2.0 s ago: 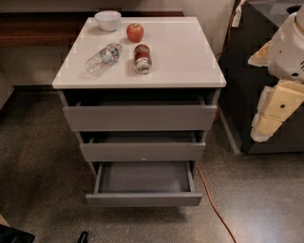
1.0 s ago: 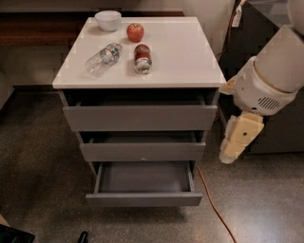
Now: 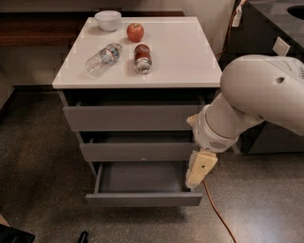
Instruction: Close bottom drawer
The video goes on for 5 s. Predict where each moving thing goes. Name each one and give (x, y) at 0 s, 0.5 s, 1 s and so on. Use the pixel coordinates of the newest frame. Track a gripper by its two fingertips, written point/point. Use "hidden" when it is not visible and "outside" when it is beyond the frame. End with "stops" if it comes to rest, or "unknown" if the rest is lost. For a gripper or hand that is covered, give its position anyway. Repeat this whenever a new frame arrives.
robot gripper: (190, 185)/(188, 120) (172, 199)/(171, 140) (163, 210)/(162, 155) (158, 218)/(156, 167) (159, 222)/(156, 173) (162, 228)/(158, 182) (166, 233)/(160, 189) (167, 236)/(159, 192) (168, 237)/(159, 195) (166, 230)/(161, 206) (165, 219)/(165, 215)

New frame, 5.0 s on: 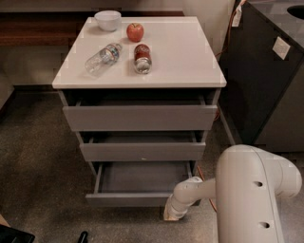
gray drawer: (144, 184) (144, 184) (144, 184) (144, 183) (144, 180) (144, 178) (144, 175) (144, 173) (144, 170) stops
robot gripper: (165, 219)/(165, 215) (168, 214)/(168, 211) (170, 209)/(170, 207) (171, 204)/(171, 202) (171, 200)/(171, 198) (170, 195)/(170, 193) (169, 191)/(169, 188) (168, 187)/(168, 185) (167, 183)/(167, 181) stops

